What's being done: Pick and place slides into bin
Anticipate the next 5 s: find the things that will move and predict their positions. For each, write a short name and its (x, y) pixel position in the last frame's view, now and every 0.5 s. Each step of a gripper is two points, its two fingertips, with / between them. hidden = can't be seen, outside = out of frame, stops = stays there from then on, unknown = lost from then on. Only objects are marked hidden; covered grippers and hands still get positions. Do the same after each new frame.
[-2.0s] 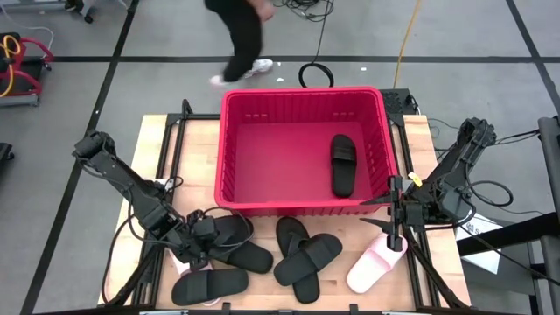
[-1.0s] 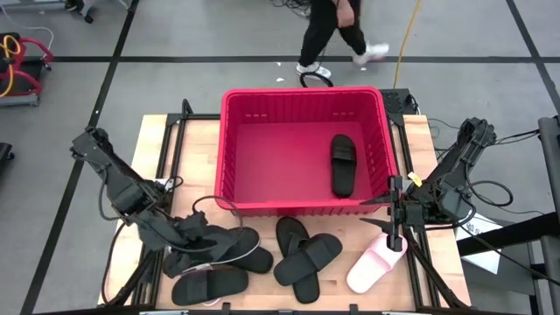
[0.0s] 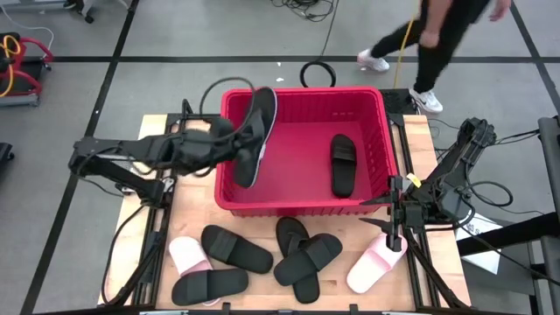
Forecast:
black flip-flop: (255, 137) (264, 137) (259, 147) (255, 155) (253, 158) stops
robot's left gripper: (263, 135)/(263, 135) (278, 132)/(278, 132) (270, 142)/(270, 142) (270, 148)/(270, 148) (264, 147)/(264, 147) (264, 149)/(264, 149) (265, 149)/(267, 150) (262, 148)/(269, 150) (264, 129)/(270, 134) (249, 149)/(255, 156) (243, 185)/(247, 194)
robot's right gripper: (360, 218)/(361, 205) (360, 218)/(361, 205) (360, 219)/(361, 205) (360, 219)/(361, 206) (360, 219)/(361, 206) (360, 219)/(361, 206) (360, 219)/(361, 206) (360, 219)/(361, 206) (359, 206)/(362, 193) stops

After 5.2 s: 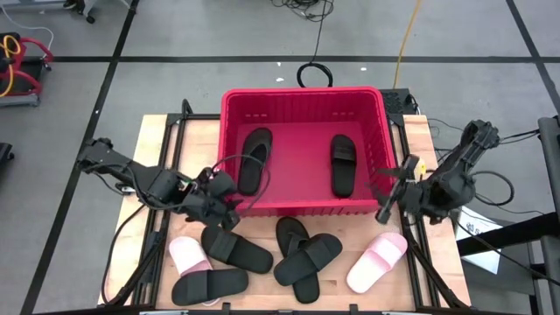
robot's left gripper: (239, 192)/(243, 200) (237, 153)/(244, 159) (235, 94)/(241, 101) (236, 124)/(241, 131) (229, 186)/(234, 194) (211, 232)/(216, 240) (208, 248)/(214, 254) (208, 246)/(213, 251) (211, 245)/(216, 250) (222, 251)/(225, 254) (224, 252)/(224, 252)
robot's right gripper: (362, 179)/(368, 167) (371, 143)/(379, 134) (374, 131)/(384, 123) (370, 137)/(379, 128) (369, 153)/(377, 143) (369, 158)/(377, 147) stops

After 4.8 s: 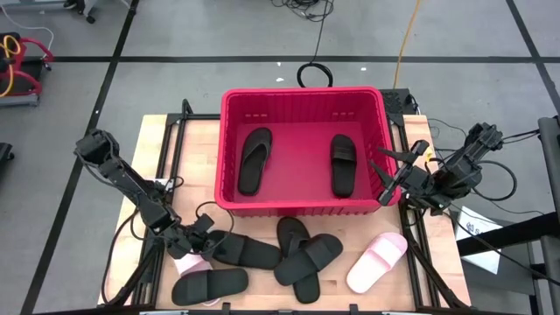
black slide with padded strap: (244, 250) (247, 253) (245, 254) (235, 250) (223, 244) (233, 214) (253, 192) (278, 187) (300, 188) stops
robot's left gripper: (223, 251)/(225, 253) (225, 254)/(225, 254) (225, 257)/(225, 257) (213, 252)/(213, 252) (202, 245)/(202, 245) (207, 212)/(207, 212) (236, 195)/(236, 195) (264, 189)/(264, 189) (282, 184)/(282, 184) (286, 183)/(286, 183) (287, 176)/(287, 176)
robot's right gripper: (368, 159)/(376, 148) (368, 159)/(376, 148) (368, 159)/(376, 148) (368, 159)/(375, 148) (367, 160)/(375, 149) (367, 161)/(374, 151) (344, 176)/(350, 165) (321, 191)/(325, 181) (317, 189)/(321, 179) stops

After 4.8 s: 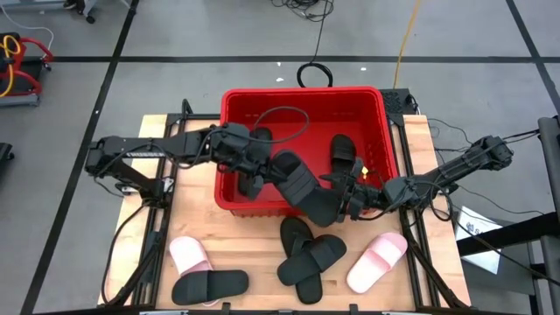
black slide with padded strap: (305, 188) (303, 186) (303, 187) (303, 186) (303, 185) (303, 184) (306, 171) (313, 148) (317, 137) (315, 139) (313, 141)
robot's left gripper: (287, 179)/(287, 179) (287, 173)/(287, 173) (287, 176)/(287, 176) (287, 176)/(287, 176) (287, 175)/(287, 175) (287, 172)/(287, 178) (285, 165)/(285, 173) (268, 146)/(268, 155) (261, 140)/(262, 149) stops
robot's right gripper: (316, 187)/(319, 177) (317, 190)/(320, 180) (315, 183)/(317, 173) (313, 180)/(314, 174) (313, 176)/(314, 176) (314, 174)/(314, 174) (321, 161)/(321, 161) (331, 144)/(331, 143) (328, 123)/(328, 123) (324, 124)/(324, 124) (324, 128)/(324, 128)

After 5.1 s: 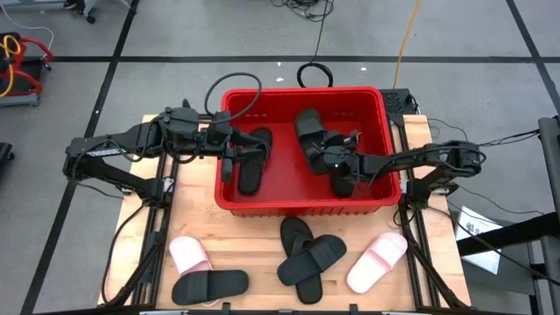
black slide with padded strap: (312, 142) (317, 143) (315, 147) (314, 151) stops
robot's left gripper: (261, 142)/(262, 151) (261, 142)/(262, 151) (261, 142)/(262, 150) (261, 142)/(262, 150) (261, 142)/(262, 151) (260, 145)/(261, 154) (257, 141)/(259, 149) (273, 130)/(276, 137) (290, 120)/(292, 127) (295, 132)/(297, 138) (292, 143)/(294, 149)
robot's right gripper: (324, 129)/(324, 129) (326, 130)/(327, 130) (327, 132)/(327, 131) (320, 139)/(320, 139) (319, 139)/(324, 137) (313, 144)/(321, 139) (317, 138)/(323, 130) (326, 133)/(331, 123) (345, 124)/(351, 115) (351, 127)/(356, 117) (351, 126)/(357, 116)

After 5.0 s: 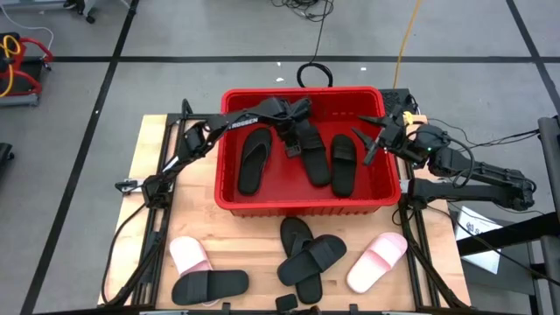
black slide with padded strap: (343, 165) (343, 165) (345, 166) (346, 166) (346, 166) (346, 166) (346, 166) (346, 161) (346, 154) stops
robot's left gripper: (292, 143)/(294, 149) (301, 136)/(303, 142) (306, 132)/(308, 139) (300, 103)/(303, 110) (289, 89)/(293, 98) (288, 93)/(292, 102) (288, 94)/(291, 103) (288, 94)/(291, 103) (287, 94)/(290, 103) (274, 97)/(277, 105) (241, 129)/(246, 136)
robot's right gripper: (351, 126)/(357, 116) (352, 126)/(357, 116) (352, 125)/(358, 115) (347, 135)/(352, 125) (336, 153)/(338, 143) (336, 163)/(336, 155) (339, 161)/(340, 153) (340, 153)/(341, 145) (340, 142)/(341, 134) (339, 140)/(341, 132) (338, 150)/(340, 140)

